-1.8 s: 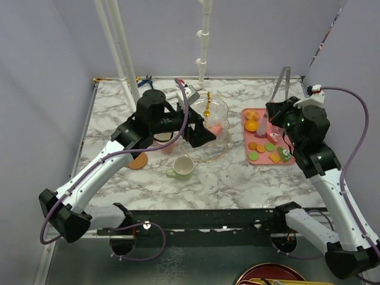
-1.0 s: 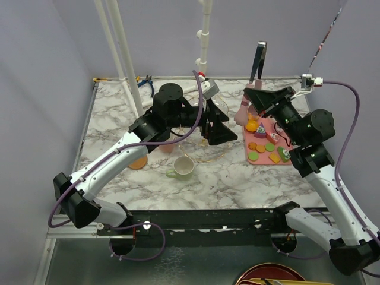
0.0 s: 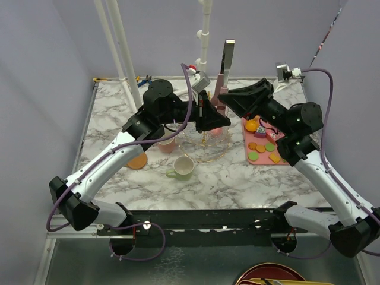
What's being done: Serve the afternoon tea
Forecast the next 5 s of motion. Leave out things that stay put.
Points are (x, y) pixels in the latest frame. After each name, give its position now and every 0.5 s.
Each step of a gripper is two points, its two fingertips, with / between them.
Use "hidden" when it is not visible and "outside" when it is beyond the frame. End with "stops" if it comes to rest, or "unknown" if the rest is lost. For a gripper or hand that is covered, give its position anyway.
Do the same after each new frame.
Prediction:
metal tongs with pink tips: (223, 80) (220, 93) (220, 104) (224, 104) (228, 102) (238, 95) (253, 91) (262, 92) (265, 93) stops
three-tier glass cake stand: (205, 127) (205, 127) (205, 127) (205, 127) (205, 127) (205, 127) (205, 127) (205, 125) (205, 118) (204, 112) (206, 106)
pink square cake: (216, 129) (216, 129) (216, 129) (216, 129) (216, 129) (216, 129) (216, 129) (216, 128) (217, 125) (218, 122) (220, 117)
robot's left gripper: (230, 120)/(230, 121) (221, 130)/(221, 131) (215, 138)/(215, 139) (216, 138)/(216, 139) (215, 136)/(215, 137) (209, 114)/(215, 137) (206, 105)/(217, 120) (211, 98)/(215, 103) (213, 94)/(214, 95) (207, 82)/(208, 82) (212, 73)/(213, 73)
robot's right gripper: (219, 95)/(220, 92) (224, 122)/(228, 94) (216, 127)/(217, 102) (210, 129)/(209, 107) (210, 123)/(210, 110) (217, 107)/(222, 96) (238, 95)/(247, 86) (243, 97)/(251, 89) (246, 97)/(254, 89) (246, 97)/(253, 90) (244, 98)/(251, 92)

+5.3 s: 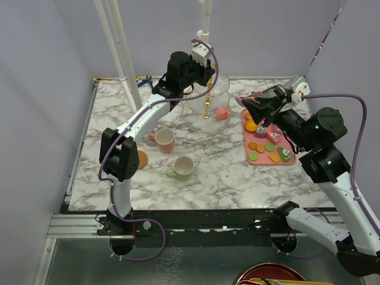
metal tongs with pink tips: (264, 95) (262, 94) (265, 94) (269, 102) (274, 108) (280, 109) (281, 110) (282, 110) (281, 109) (271, 109) (270, 108)
three-tier glass cake stand: (207, 102) (207, 102) (207, 102) (207, 102) (207, 102) (207, 102) (207, 102) (207, 102) (207, 102) (197, 101) (194, 101)
pink tray of pastries: (268, 137) (268, 137) (268, 137) (268, 137) (268, 137) (268, 137) (268, 137) (266, 137) (256, 139) (240, 142) (236, 143)
white cake roll: hidden hidden hidden hidden hidden hidden hidden hidden (264, 120) (249, 122) (245, 122)
pink square cake: (221, 113) (220, 113) (220, 113) (220, 113) (220, 113) (220, 113) (220, 113) (220, 113) (220, 113) (211, 114) (209, 115)
robot's left gripper: (211, 68)/(214, 70) (198, 63)/(216, 76) (192, 93)/(204, 115) (229, 140)/(220, 160) (252, 145)/(239, 159) (254, 145)/(243, 154) (248, 149)/(242, 154) (244, 151)/(241, 153) (232, 151)/(231, 152) (210, 155)/(207, 157) (213, 152)/(201, 164)
robot's right gripper: (244, 98)/(251, 92) (244, 96)/(251, 91) (247, 92)/(255, 88) (253, 97)/(263, 96) (265, 100)/(275, 100) (271, 100)/(281, 100) (272, 100)/(282, 101) (273, 100)/(283, 101) (272, 100)/(282, 101) (263, 106)/(274, 107) (260, 106)/(272, 108)

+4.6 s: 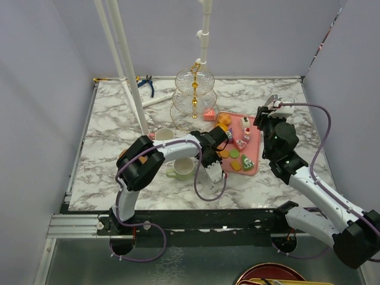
metal tongs with pink tips: (268, 109) (270, 107) (273, 106) (275, 107) (276, 107) (276, 109) (276, 111) (276, 109) (278, 106) stops
white cake roll: (245, 122) (245, 122) (245, 122) (245, 122) (245, 123) (248, 123) (252, 123) stops
robot's left gripper: (209, 156)/(205, 158) (215, 150)/(204, 164) (217, 136)/(221, 152) (212, 138)/(217, 146) (210, 139)/(214, 144) (216, 136)/(217, 137) (220, 133)/(221, 133) (225, 138)/(225, 138) (226, 127)/(228, 135) (215, 125)/(221, 132) (213, 133)/(220, 140)
robot's right gripper: (261, 107)/(272, 107) (261, 106)/(272, 107) (264, 103)/(276, 105) (266, 103)/(278, 105) (267, 103)/(278, 105) (267, 104)/(278, 107) (267, 110)/(279, 113) (270, 109)/(282, 113) (268, 101)/(280, 104) stops

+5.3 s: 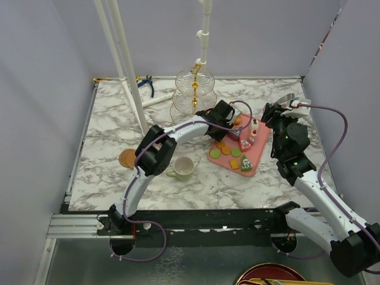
metal tongs with pink tips: (278, 106) (278, 107) (278, 107) (280, 109) (283, 113) (288, 109) (277, 108) (271, 121) (273, 132) (270, 132) (264, 121)
pink tray of pastries: (240, 144) (240, 144) (240, 151) (240, 153) (239, 150) stops
white cake roll: (255, 125) (255, 125) (259, 134) (263, 144) (263, 145) (262, 145) (262, 145) (262, 145) (262, 145) hidden hidden
robot's left gripper: (215, 134)/(220, 138) (218, 134)/(219, 135) (222, 137)/(222, 137) (227, 132)/(227, 133) (229, 123)/(229, 127) (225, 121)/(229, 140) (220, 123)/(225, 143) (185, 92)/(202, 109) (169, 84)/(190, 96) stops
robot's right gripper: (269, 103)/(280, 105) (268, 104)/(280, 106) (268, 105)/(280, 107) (271, 109)/(282, 112) (275, 112)/(286, 116) (281, 106)/(293, 111) (266, 109)/(280, 112) (264, 122)/(277, 125) (267, 132)/(280, 138) (264, 132)/(277, 138) (265, 131)/(274, 135)

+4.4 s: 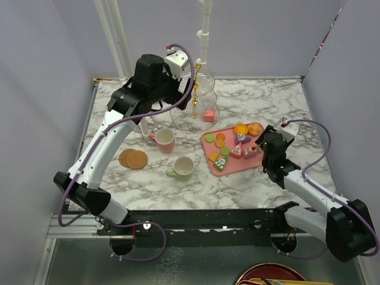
metal tongs with pink tips: (271, 134) (265, 123) (260, 112) (243, 106) (221, 107) (214, 105) (214, 107) (214, 109) (218, 109) (226, 110) (235, 111)
robot's left gripper: (169, 84)/(190, 96) (169, 84)/(190, 96) (169, 84)/(190, 96) (166, 81)/(187, 93) (162, 80)/(184, 90) (160, 79)/(183, 90) (160, 79)/(183, 90) (165, 84)/(187, 94) (169, 76)/(190, 85) (176, 63)/(196, 72) (184, 63)/(197, 68)
robot's right gripper: (265, 133)/(278, 139) (264, 131)/(274, 136) (268, 112)/(277, 115) (233, 107)/(240, 107) (214, 109)/(220, 108) (206, 108)/(213, 107) (205, 108)/(215, 108) (206, 111)/(217, 110) (209, 110)/(220, 110) (217, 109)/(229, 108) (224, 111)/(236, 110)

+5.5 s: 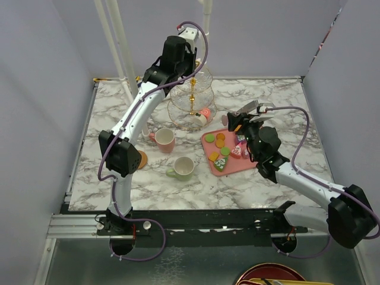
metal tongs with pink tips: (240, 113) (243, 113) (245, 114) (250, 119) (256, 124) (258, 124) (259, 124) stops
white cake roll: (201, 119) (205, 116) (206, 116) (206, 116) (206, 116) (206, 116) (207, 114) (208, 111) stops
pink square cake: (205, 113) (206, 109) (205, 108) (205, 108) (205, 108) (205, 108) (205, 107) (205, 105) stops
robot's left gripper: (190, 64)/(194, 65) (190, 68)/(193, 68) (185, 72)/(198, 73) (192, 74)/(198, 74) (201, 74)/(209, 75) (186, 73)/(204, 78) (192, 68)/(204, 71) (195, 69)/(195, 69) (186, 70)/(208, 68) (185, 69)/(205, 76) (191, 73)/(205, 84)
robot's right gripper: (229, 113)/(241, 112) (232, 112)/(245, 112) (234, 113)/(247, 114) (244, 120)/(257, 122) (250, 125)/(265, 128) (251, 124)/(266, 128) (252, 123)/(267, 127) stops

